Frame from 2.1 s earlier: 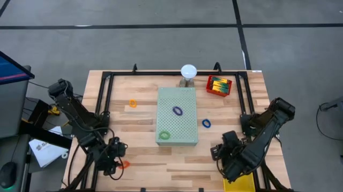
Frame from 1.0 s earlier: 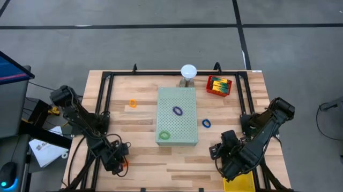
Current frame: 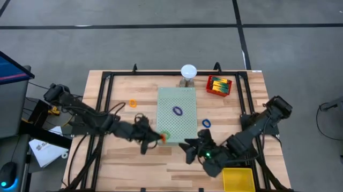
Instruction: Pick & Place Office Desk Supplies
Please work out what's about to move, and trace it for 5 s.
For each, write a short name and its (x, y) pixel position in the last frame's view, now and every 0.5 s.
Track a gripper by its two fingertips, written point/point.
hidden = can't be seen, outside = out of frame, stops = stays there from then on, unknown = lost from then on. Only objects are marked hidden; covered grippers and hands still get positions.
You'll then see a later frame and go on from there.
red-orange ring: (163, 138) (166, 132) (168, 126) (172, 124) (176, 122) (220, 145) hidden hidden hidden hidden hidden
robot's left gripper: (162, 138)/(162, 138) (168, 125)/(168, 125) (169, 124)/(169, 124) (168, 128)/(168, 129) (161, 143)/(160, 147) (142, 153)/(141, 158) (133, 129)/(136, 133) (135, 113)/(139, 115) (130, 98)/(134, 100) (128, 95)/(132, 97) (133, 98)/(137, 100)
robot's right gripper: (179, 143)/(185, 139) (169, 129)/(175, 125) (167, 125)/(171, 122) (169, 120)/(170, 120) (176, 121)/(176, 121) (219, 143)/(219, 143) (237, 155)/(238, 155) (238, 155)/(238, 155) (240, 179)/(240, 179) (246, 183)/(247, 183) (245, 183)/(248, 181)

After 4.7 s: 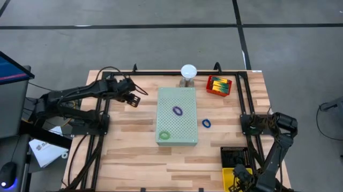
yellow-orange ring: hidden hidden (133, 103) hidden hidden hidden (140, 125) (149, 132) (158, 137) (160, 137) (161, 135)
robot's left gripper: (129, 97)/(133, 99) (134, 99)/(138, 101) (132, 98)/(138, 101) (131, 105)/(136, 108) (134, 106)/(136, 107) (138, 110)/(138, 110) (140, 125)/(140, 125) (150, 133)/(150, 133) (158, 136)/(158, 136) stops
robot's right gripper: (247, 185)/(248, 184) (244, 183)/(248, 180) (244, 180)/(251, 175) (237, 183)/(244, 179) (228, 179)/(235, 175) (218, 174)/(225, 170) (206, 166)/(213, 161) (182, 150)/(188, 145) (167, 139)/(174, 132) (161, 136)/(167, 128) (164, 132)/(164, 132)

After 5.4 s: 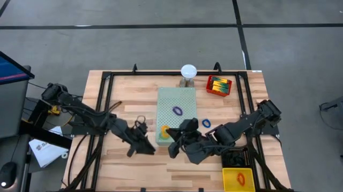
yellow-orange ring: (165, 131) (197, 163) hidden hidden hidden hidden hidden hidden hidden hidden hidden
robot's left gripper: (156, 151)/(154, 154) (130, 150)/(131, 155) (123, 122)/(127, 125) (131, 104)/(134, 105) (135, 103)/(138, 103) (135, 103)/(138, 104) (141, 112)/(142, 115) (149, 133)/(147, 139) (156, 137)/(157, 140) (158, 133)/(159, 135) (158, 135)/(159, 137)
robot's right gripper: (167, 130)/(167, 130) (198, 161)/(198, 161) (233, 186)/(233, 186) (241, 186)/(241, 186) (240, 182)/(240, 182) (238, 182)/(242, 179) (220, 177)/(225, 174) (204, 167)/(209, 164) (201, 166)/(206, 162) stops

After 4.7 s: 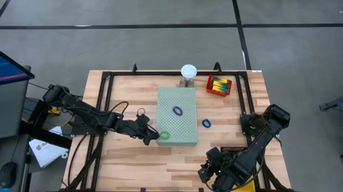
robot's right gripper: (201, 165)/(206, 161) (201, 164)/(206, 161) (201, 165)/(206, 161) (188, 158)/(192, 155) (177, 142)/(183, 140) (170, 137)/(175, 135) (163, 133)/(169, 131) (161, 135)/(165, 133) (161, 136)/(165, 134) (161, 135)/(162, 134) (161, 135)/(161, 135)

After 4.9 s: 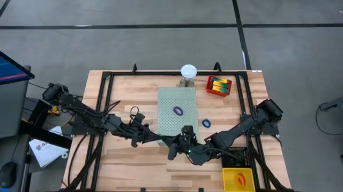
robot's left gripper: (161, 139)/(161, 139) (155, 154)/(154, 156) (146, 153)/(146, 155) (132, 116)/(132, 118) (132, 111)/(132, 113) (134, 114)/(135, 116) (138, 119)/(138, 122) (158, 125)/(159, 130) (173, 111)/(173, 117) (175, 106)/(175, 111) (175, 108)/(175, 111)
robot's right gripper: (161, 135)/(161, 135) (163, 133)/(163, 133) (181, 154)/(181, 154) (218, 180)/(218, 180) (235, 182)/(235, 182) (235, 181)/(238, 179) (225, 178)/(232, 174) (215, 173)/(222, 169) (210, 169)/(216, 166) (208, 165)/(215, 162) (208, 166)/(215, 163)

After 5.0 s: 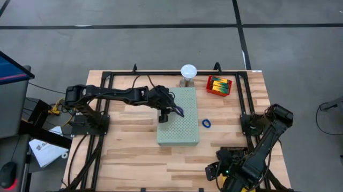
purple ring: (178, 111) (178, 114) (177, 117) (177, 126) (178, 136) stops
robot's left gripper: (175, 108)/(175, 111) (175, 110)/(175, 110) (175, 112)/(175, 112) (177, 123)/(177, 123) (178, 131)/(178, 131) (178, 134)/(178, 134) stops
robot's right gripper: (208, 166)/(215, 163) (210, 167)/(216, 164) (204, 161)/(210, 158) (193, 142)/(199, 139) (182, 142)/(187, 136) (180, 139)/(185, 134) (178, 138)/(182, 133) (180, 137)/(180, 136) (180, 140)/(182, 138) (178, 141)/(183, 134) (180, 138)/(182, 135)

